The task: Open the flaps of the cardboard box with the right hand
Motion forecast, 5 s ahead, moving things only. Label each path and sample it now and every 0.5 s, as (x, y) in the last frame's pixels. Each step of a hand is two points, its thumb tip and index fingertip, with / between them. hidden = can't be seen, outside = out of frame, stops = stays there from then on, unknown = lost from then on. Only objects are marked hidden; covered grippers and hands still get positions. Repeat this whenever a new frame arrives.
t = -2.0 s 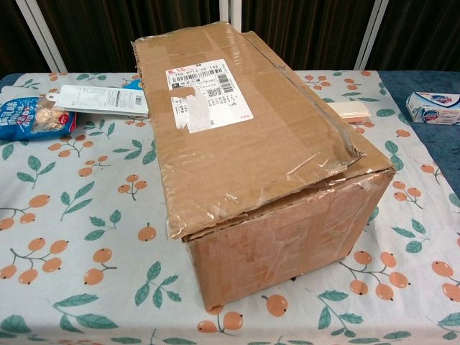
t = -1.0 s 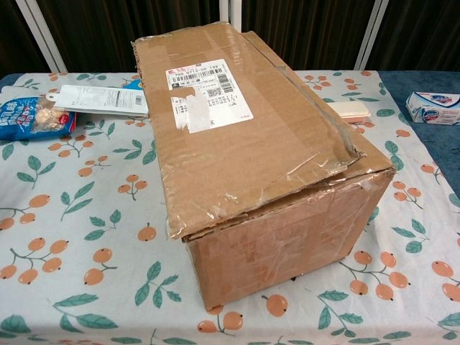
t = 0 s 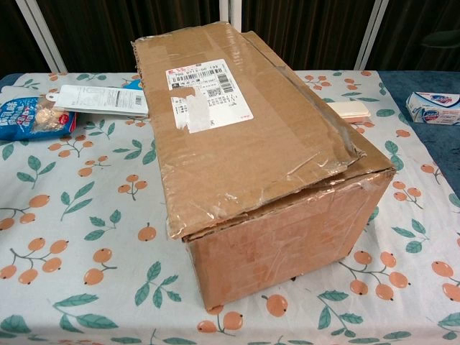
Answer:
right robot hand: (423, 42)/(406, 0) (315, 88)/(277, 0) (287, 92)/(247, 3) (232, 44)/(198, 0) (111, 42)/(90, 0) outside (181, 30)/(178, 101) (189, 60)/(185, 126) (197, 79)/(193, 141) (199, 81)/(187, 140) (202, 76)/(182, 132)

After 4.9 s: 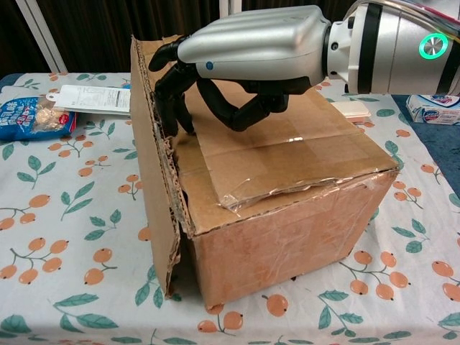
right robot hand: (201, 81)/(171, 135) (219, 49)/(223, 103) (266, 0)/(262, 24) outside outside outside (290, 96)/(237, 10) (244, 54)/(207, 2) outside outside outside

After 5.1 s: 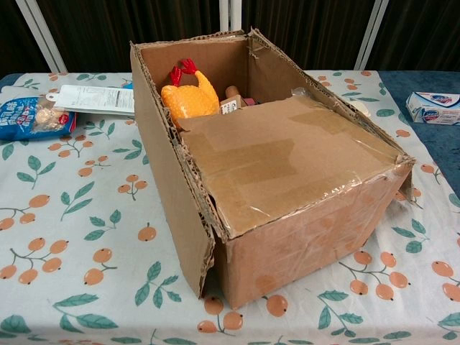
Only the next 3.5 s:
right robot hand: outside (282, 37)/(267, 90) (278, 60)/(265, 106) (279, 45)/(259, 88) (296, 1)/(262, 39) outside outside outside

